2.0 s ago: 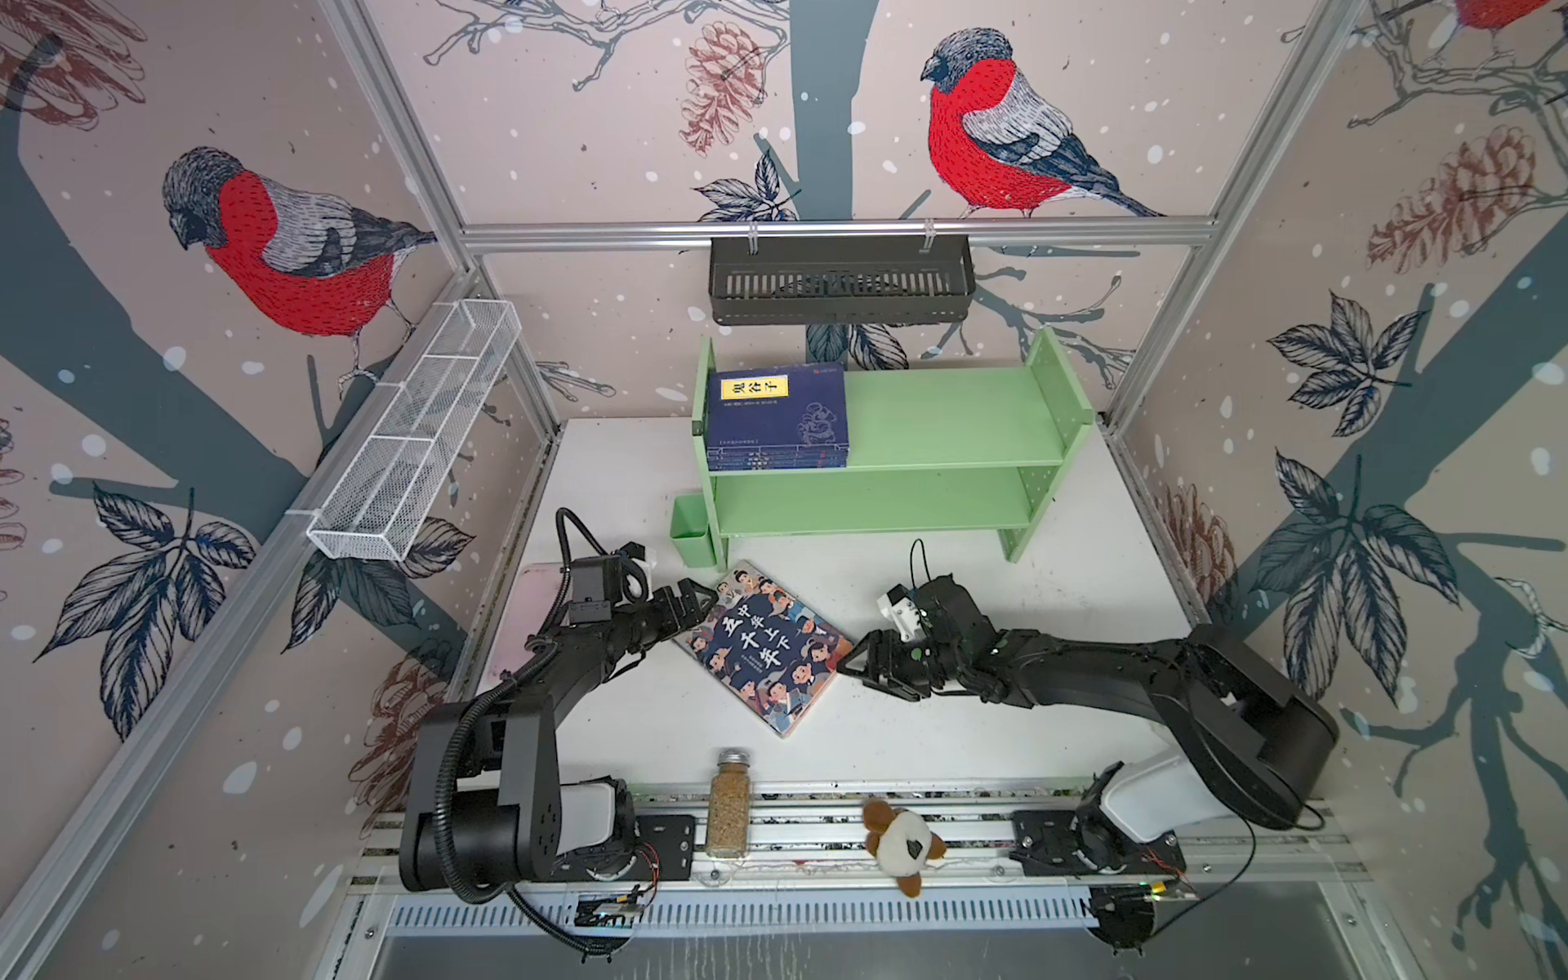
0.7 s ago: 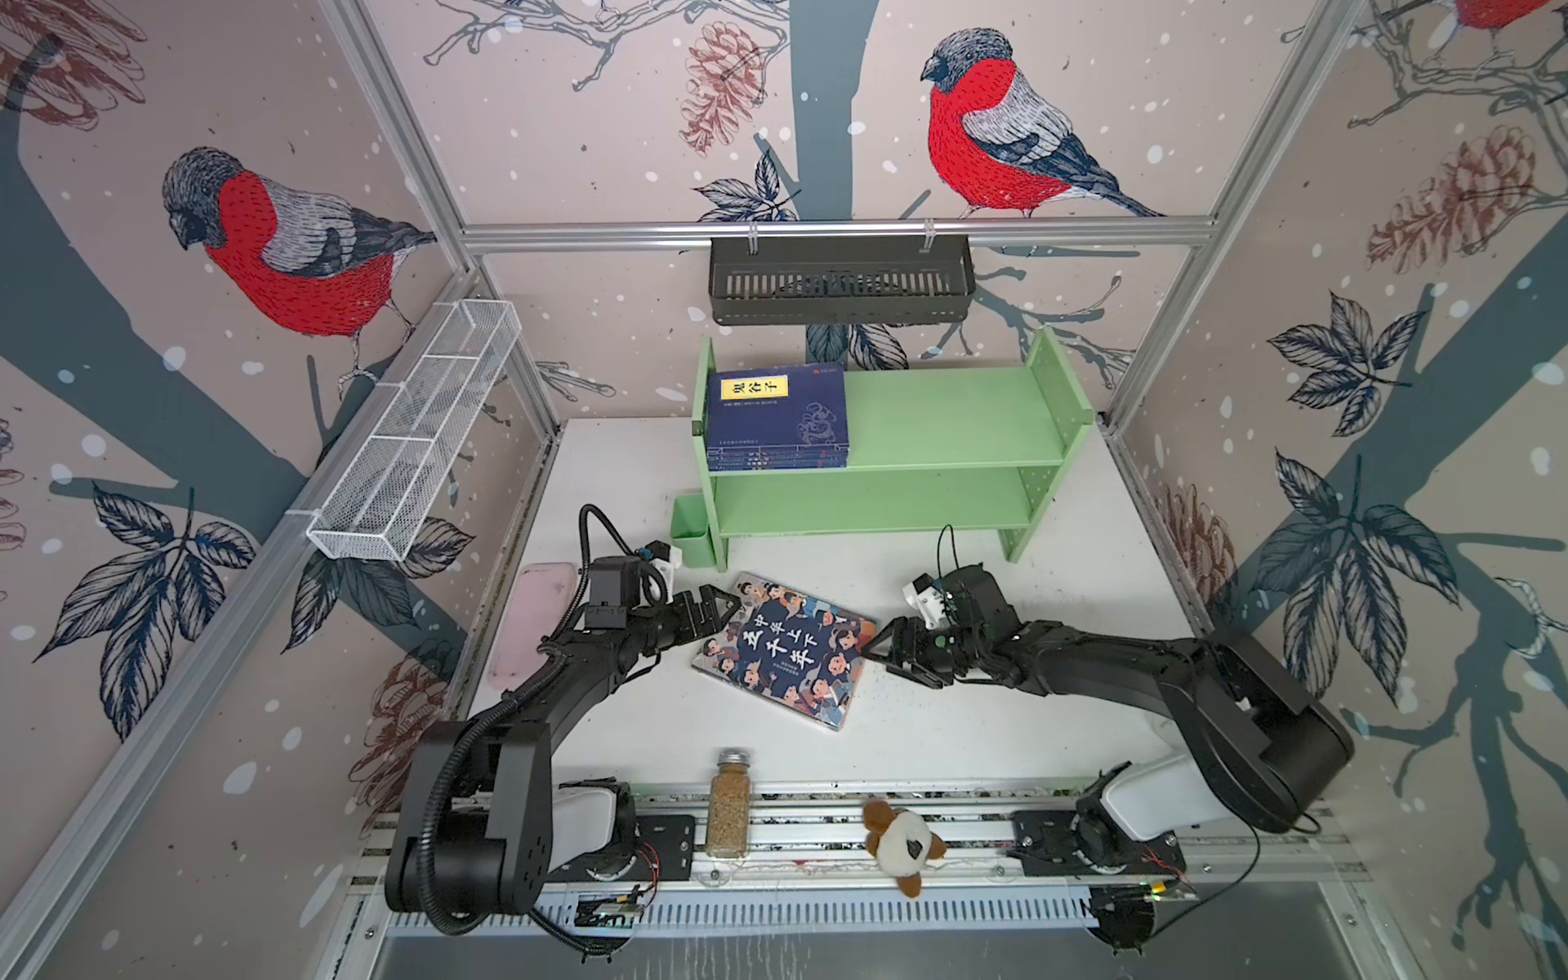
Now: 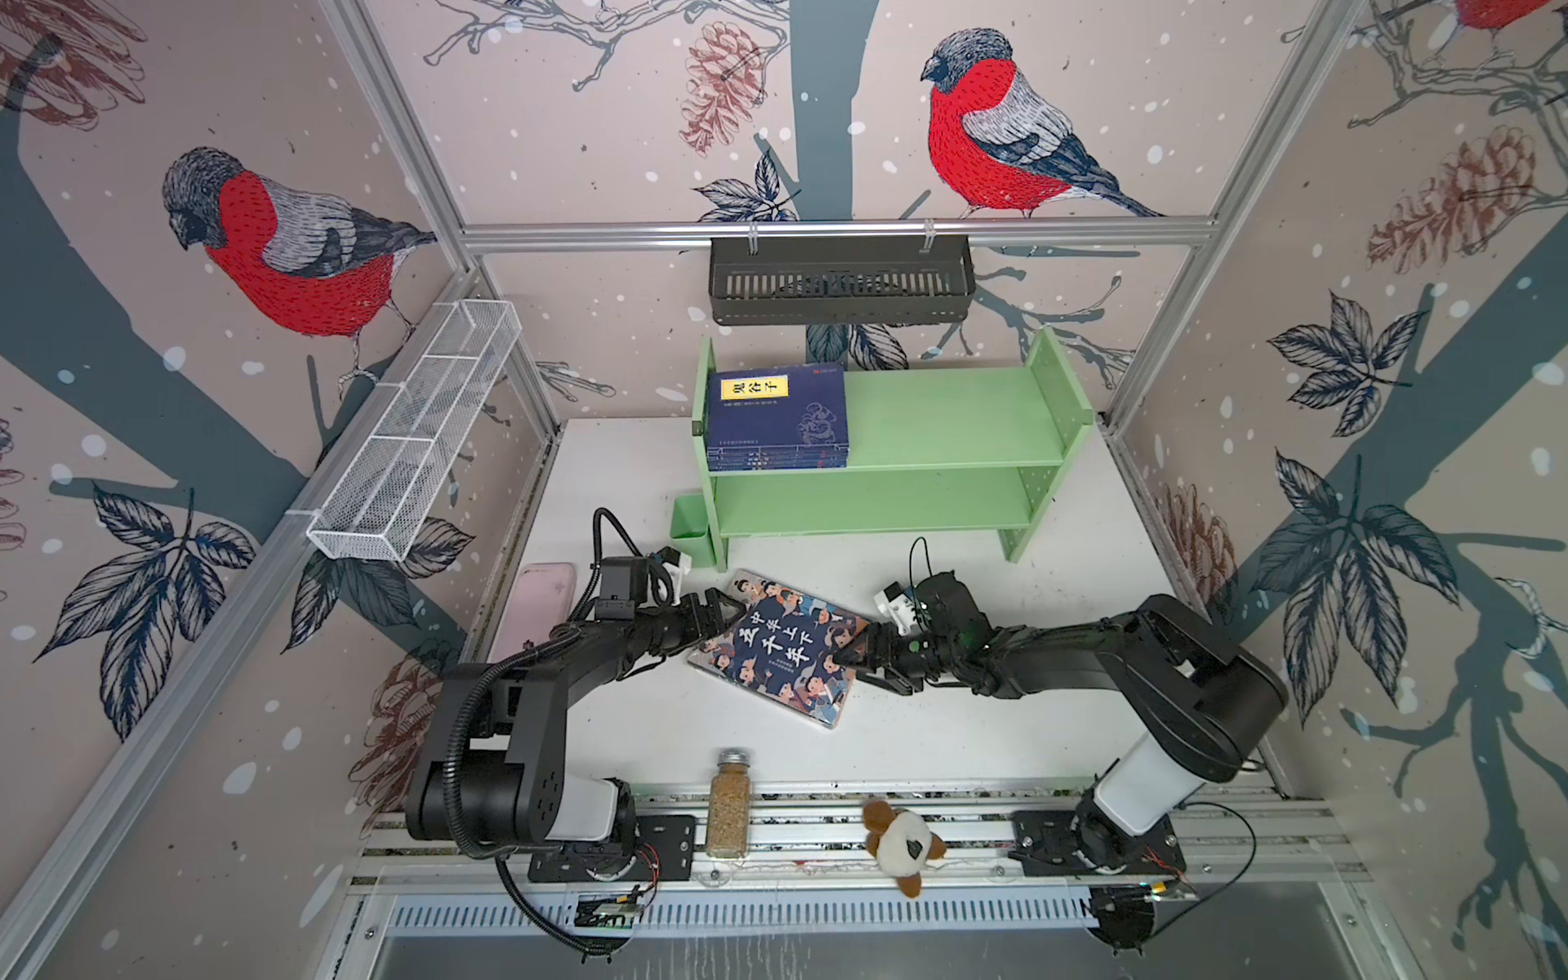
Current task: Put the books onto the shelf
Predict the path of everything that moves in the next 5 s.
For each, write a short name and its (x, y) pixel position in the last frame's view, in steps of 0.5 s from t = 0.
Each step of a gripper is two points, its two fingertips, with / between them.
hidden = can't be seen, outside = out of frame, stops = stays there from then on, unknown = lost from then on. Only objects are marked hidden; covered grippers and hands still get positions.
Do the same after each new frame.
navy book with cartoon faces: (781, 649) (787, 647) (787, 647) (787, 647) (787, 647) (792, 644) (799, 639) (799, 640) (804, 641) (810, 642) (818, 641)
robot's left gripper: (713, 627)/(747, 610) (712, 610)/(748, 596) (695, 621)/(736, 601) (694, 652)/(735, 624) (698, 691)/(740, 659) (720, 681)/(759, 653) (719, 667)/(759, 643) (720, 664)/(761, 644) (732, 663)/(772, 646) (748, 661)/(789, 647) (764, 662)/(804, 653)
robot's right gripper: (835, 662)/(857, 678) (848, 649)/(873, 664) (872, 612)/(896, 624) (867, 602)/(889, 613) (870, 605)/(892, 617) (866, 614)/(886, 626) (867, 615)/(889, 622) (869, 610)/(890, 618) (854, 624)/(873, 629) (864, 644)/(886, 649) (861, 645)/(881, 651)

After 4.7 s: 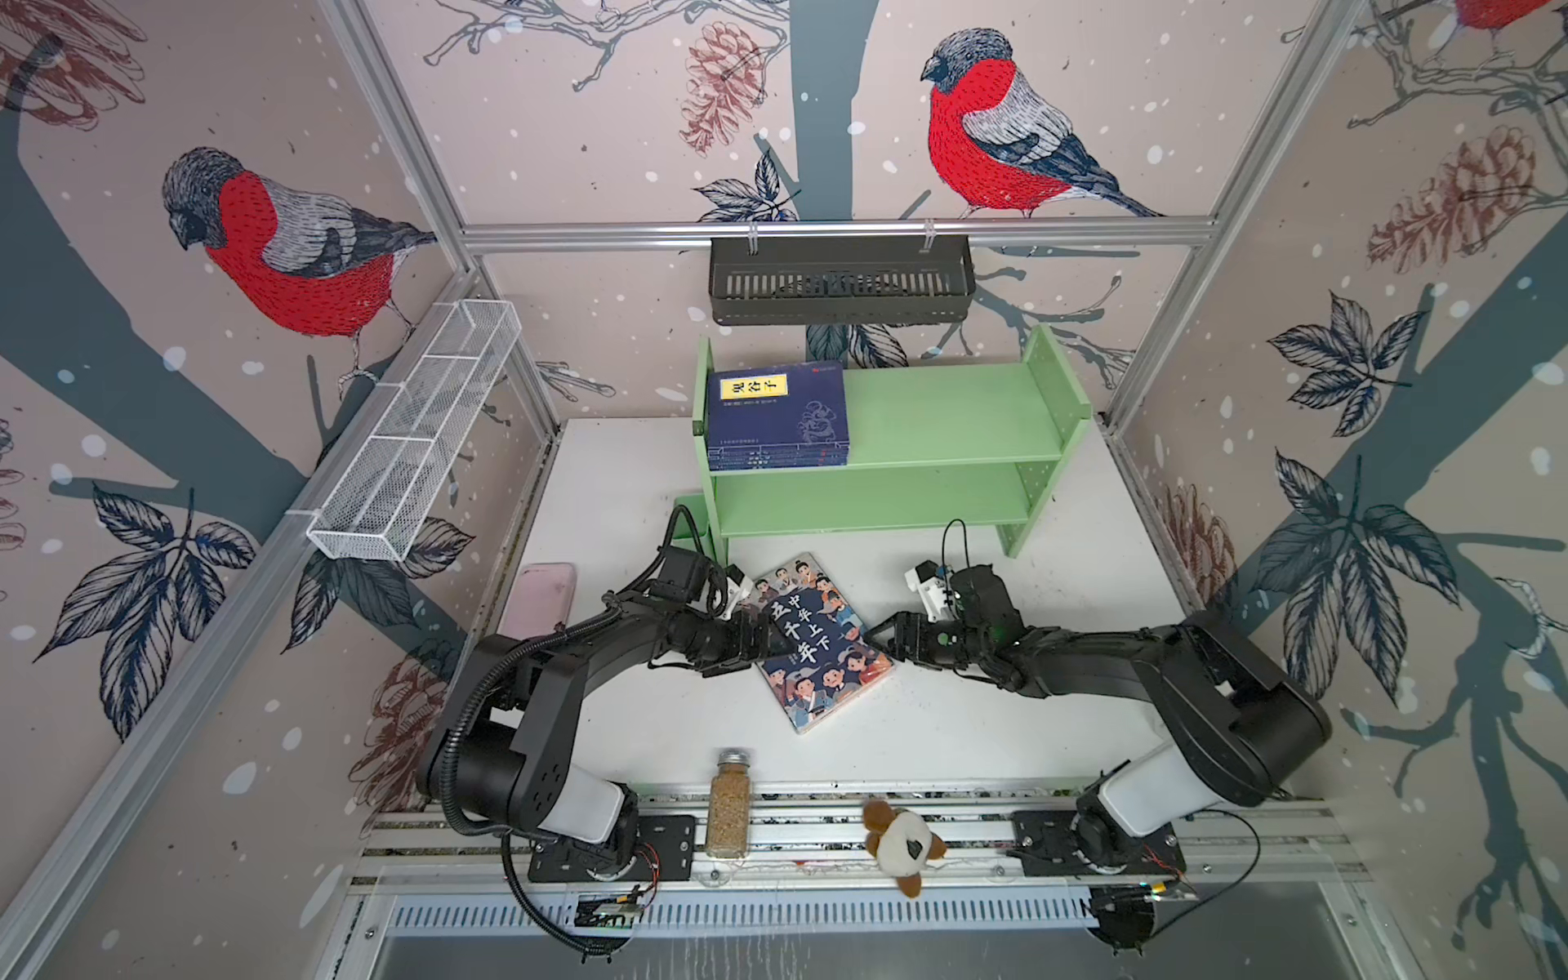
navy book with cartoon faces: (813, 642) (822, 640) (834, 642) (843, 646) (846, 643) (849, 642) (841, 641) (827, 635) (813, 621) (797, 601) (790, 587)
robot's left gripper: (752, 663)/(792, 650) (766, 660)/(807, 653) (776, 658)/(816, 652) (788, 670)/(826, 662) (783, 652)/(819, 645) (767, 633)/(799, 625) (783, 632)/(798, 620) (787, 625)/(790, 620) (771, 609)/(774, 603) (750, 596)/(753, 587) (746, 581)/(749, 574)
robot's right gripper: (865, 639)/(887, 646) (862, 664)/(882, 670) (854, 672)/(874, 683) (867, 677)/(877, 682) (870, 670)/(877, 675) (883, 668)/(887, 672) (875, 668)/(877, 669) (862, 659)/(866, 660) (903, 639)/(909, 642) (884, 667)/(891, 677) (850, 652)/(859, 665)

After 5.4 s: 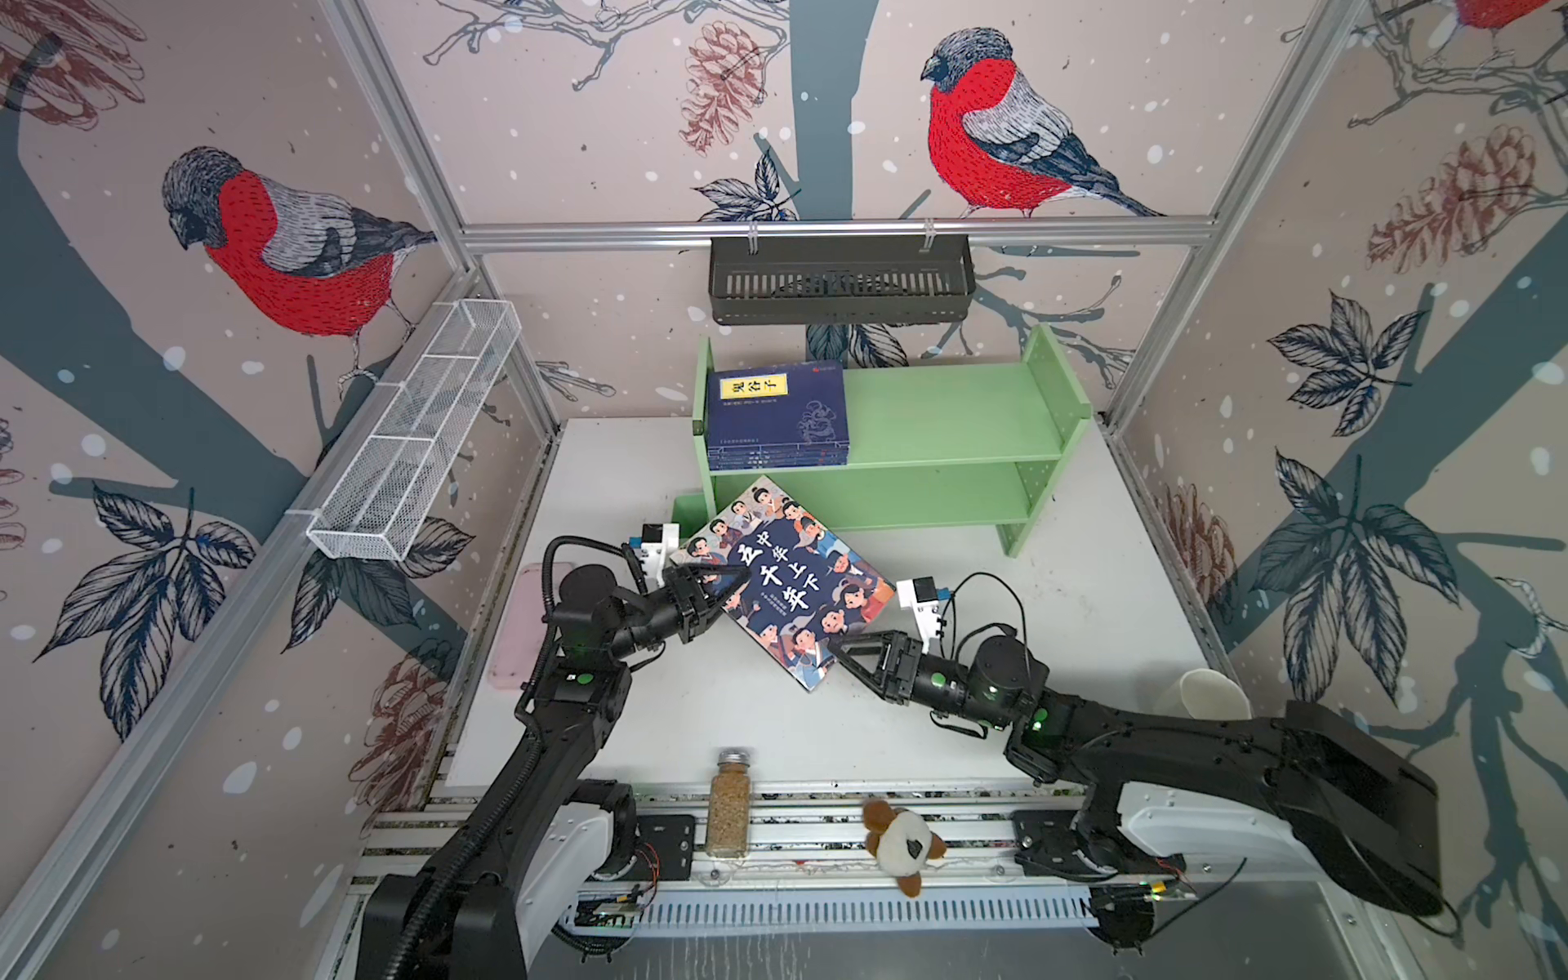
navy book with cartoon faces: (789, 581) (784, 571) (791, 571) (831, 572) (839, 583) (817, 593) (805, 586) (800, 567) (797, 561) stops
robot's right gripper: (831, 644)/(837, 654) (821, 626)/(822, 629) (835, 617)/(836, 620) (893, 617)/(894, 619) (903, 631)/(903, 631) (886, 631)/(885, 631) (894, 610)/(895, 612) (901, 610)/(903, 619) (877, 608)/(879, 619) (869, 596)/(868, 604) (858, 590)/(857, 595)

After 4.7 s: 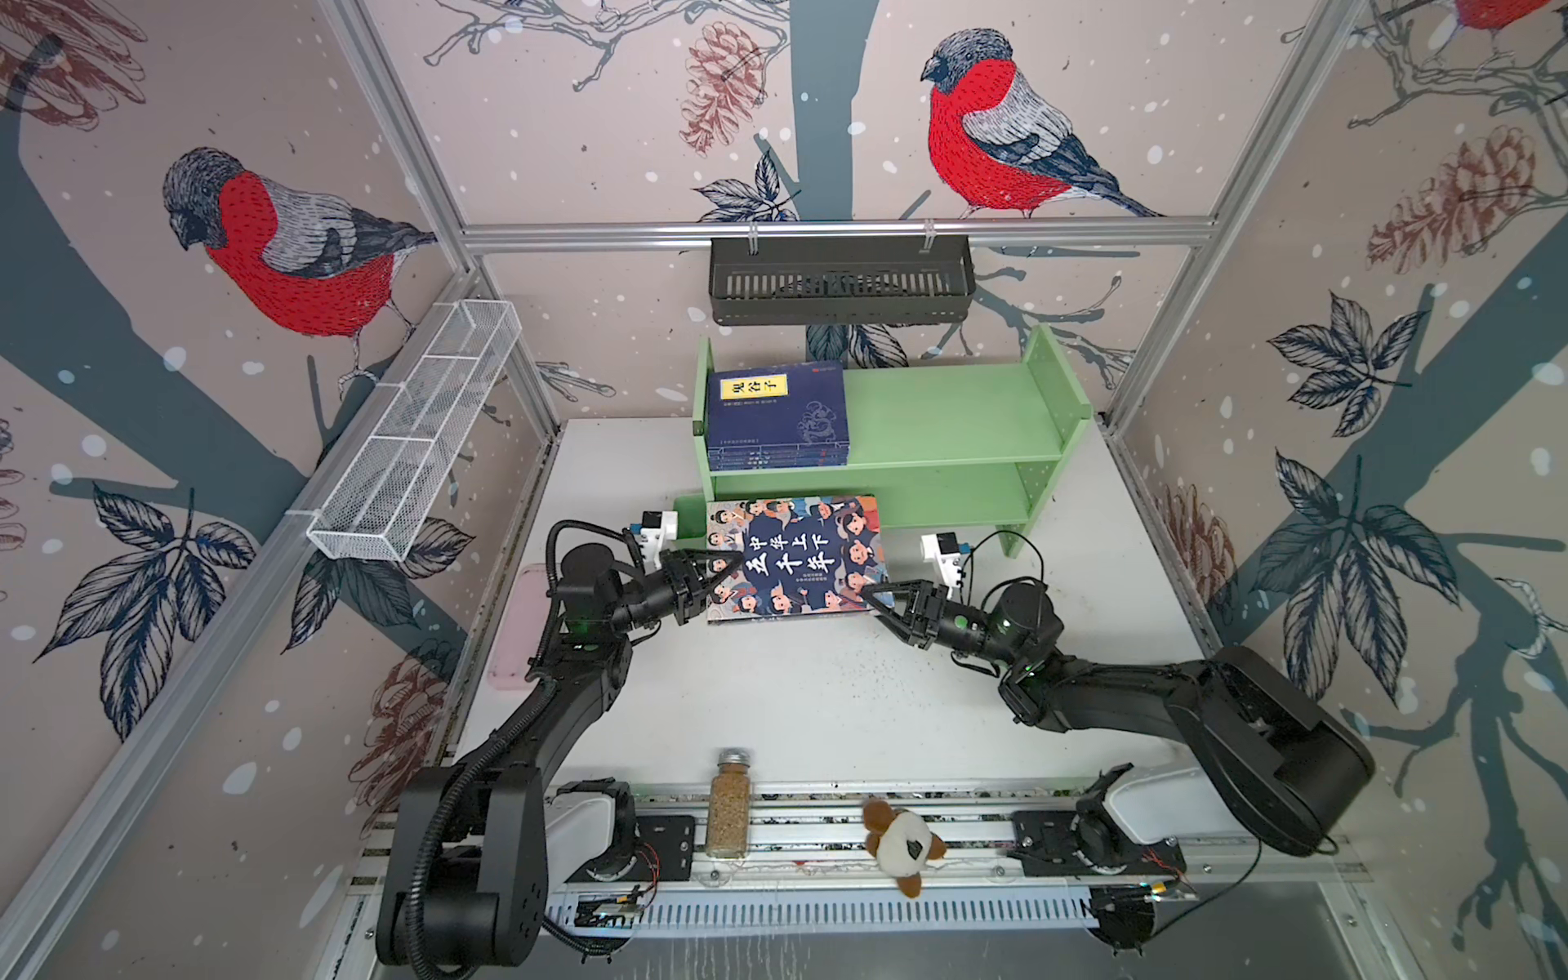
navy book with cartoon faces: (794, 556) (791, 554) (799, 554) (815, 537) (812, 523) (809, 513) (807, 506) stops
robot's left gripper: (741, 565)/(742, 557) (738, 564)/(739, 556) (723, 573)/(731, 555) (705, 570)/(717, 553) (703, 569)/(716, 552) (701, 568)/(714, 552) (701, 568)/(714, 551) (700, 569)/(714, 552) (689, 563)/(707, 544) (677, 560)/(700, 541) (672, 560)/(700, 550)
robot's right gripper: (862, 592)/(861, 599) (857, 588)/(855, 594) (868, 577)/(867, 584) (878, 559)/(877, 566) (877, 541)/(876, 548) (867, 531)/(867, 538) (859, 517)/(859, 525) (860, 520)/(860, 528) (861, 515)/(862, 536) (860, 510)/(870, 536) (868, 519)/(880, 546)

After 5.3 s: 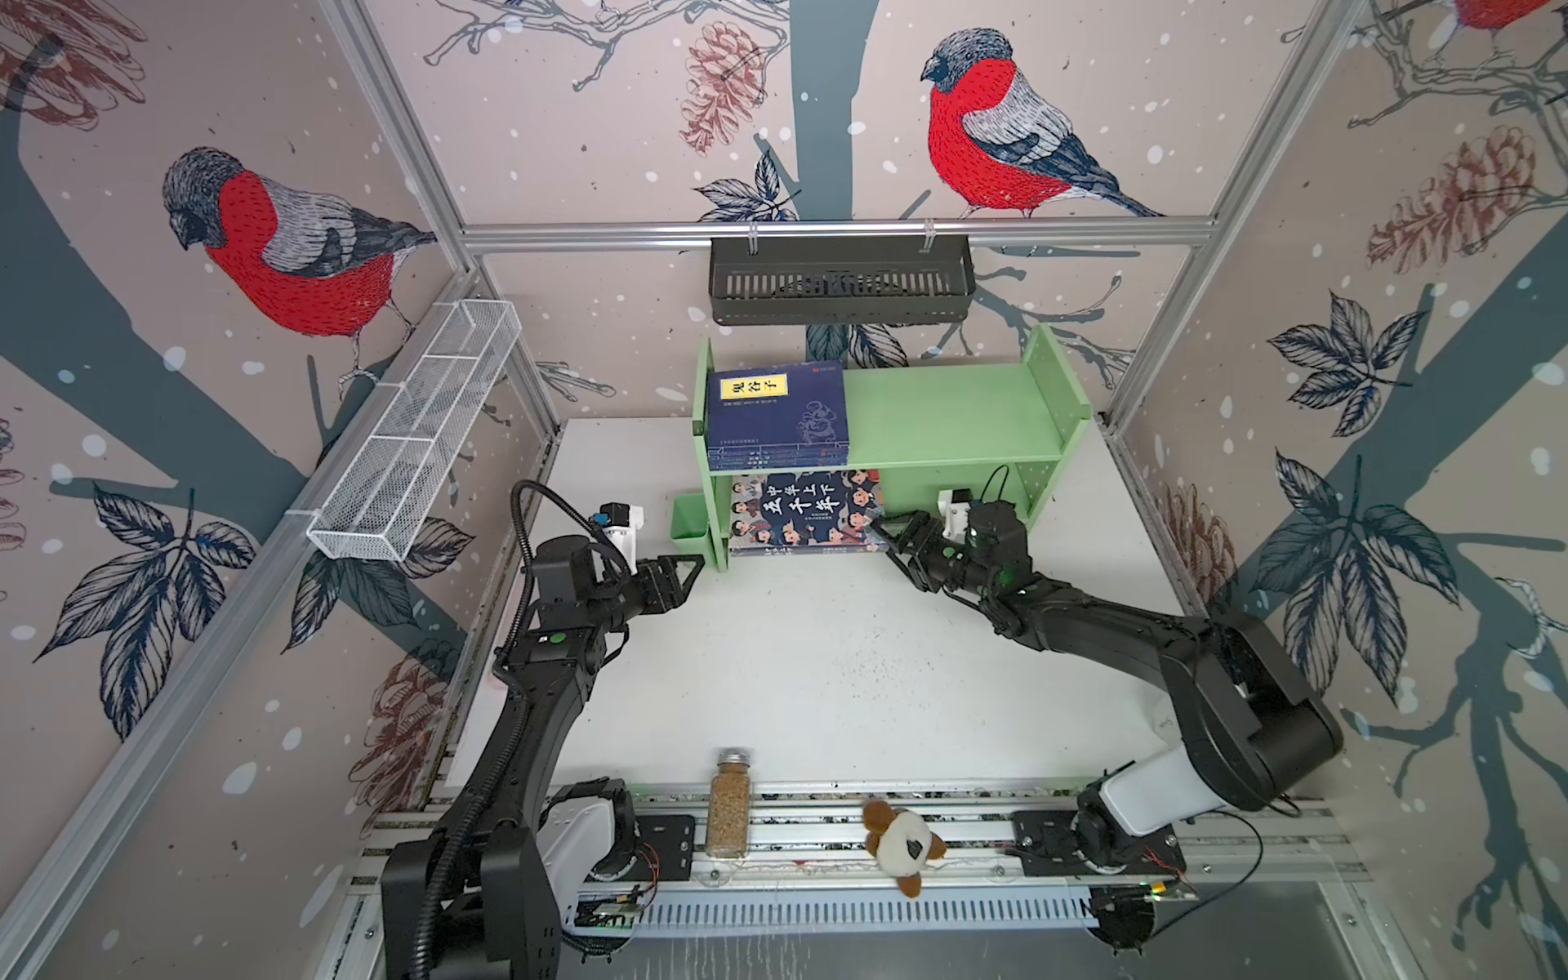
robot's left gripper: (675, 563)/(702, 559) (693, 565)/(718, 565) (704, 560)/(723, 559) (711, 563)/(726, 563) (721, 557)/(737, 558) (717, 548)/(732, 548) stops
robot's right gripper: (873, 524)/(886, 549) (887, 547)/(894, 559) (885, 557)/(889, 562) (878, 552)/(880, 556) (870, 547)/(873, 551) (864, 544)/(866, 548) (860, 537)/(863, 543) (860, 537)/(865, 549) (857, 543)/(864, 556) (864, 549)/(875, 561) (863, 557)/(875, 566)

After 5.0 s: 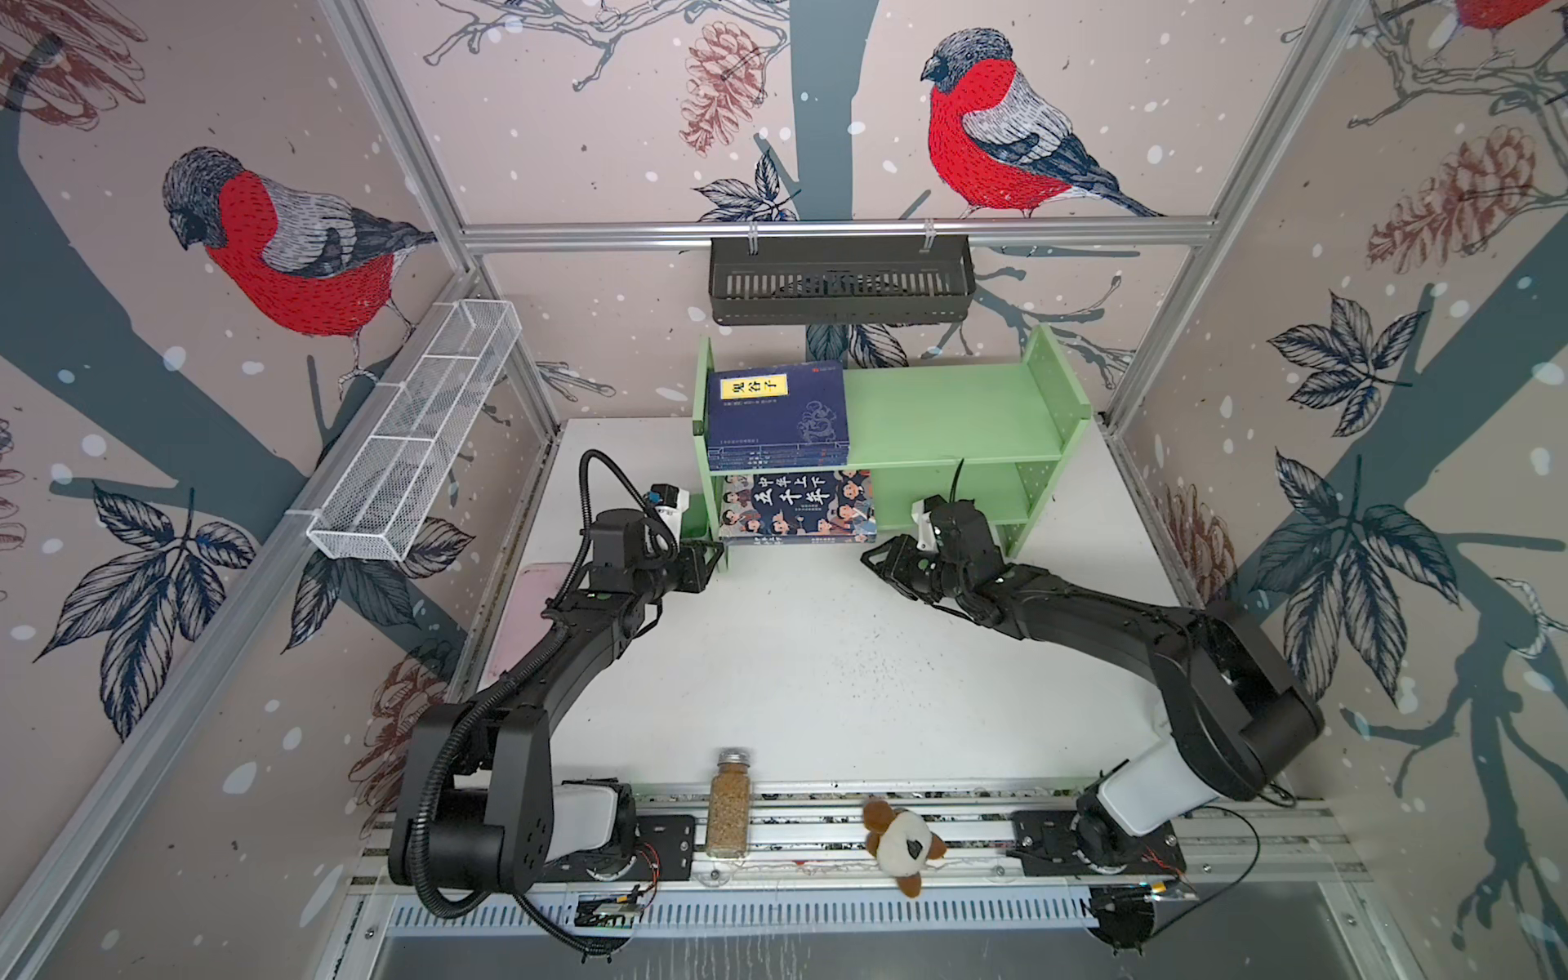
robot's right gripper: (863, 557)/(875, 566) (865, 551)/(877, 559) (862, 545)/(873, 554) (866, 540)/(877, 549) (863, 538)/(874, 546) (862, 536)/(873, 544) (861, 533)/(872, 542) (880, 541)/(891, 549) (897, 526)/(907, 536) (886, 521)/(896, 532) (877, 520)/(887, 532)

